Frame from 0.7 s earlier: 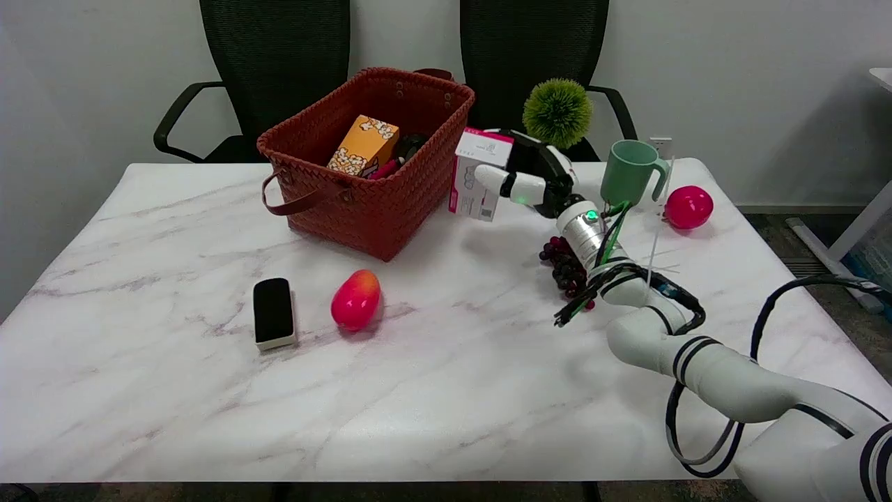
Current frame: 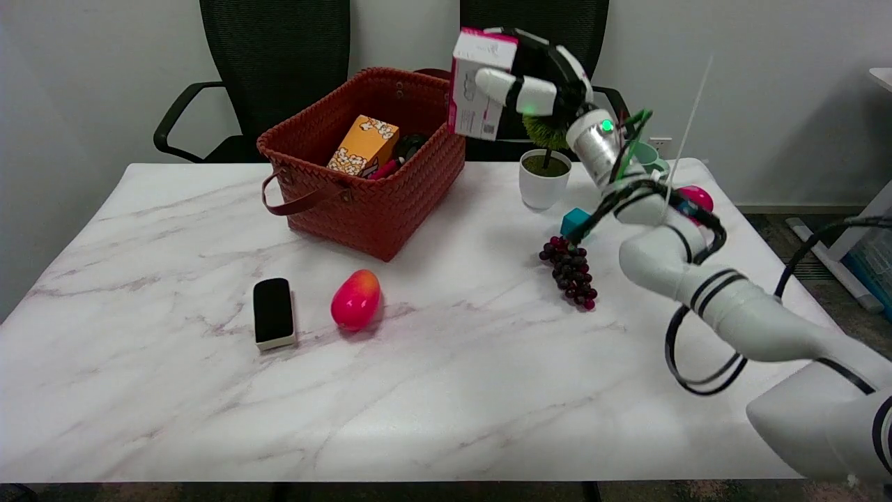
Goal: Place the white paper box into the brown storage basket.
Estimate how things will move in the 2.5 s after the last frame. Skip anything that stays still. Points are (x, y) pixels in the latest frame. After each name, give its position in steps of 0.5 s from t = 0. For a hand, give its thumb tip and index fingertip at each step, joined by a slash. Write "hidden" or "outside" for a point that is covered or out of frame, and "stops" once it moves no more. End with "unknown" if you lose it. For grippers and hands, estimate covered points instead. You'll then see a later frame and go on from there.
white and pink paper box: (481, 84) (424, 44) (359, 79) (337, 119) (337, 141) (339, 152)
five-fingered robot hand: (478, 77)/(482, 35) (419, 27)/(425, 2) (348, 62)/(350, 28) (322, 105)/(325, 73) (315, 128)/(332, 80) (320, 115)/(335, 58)

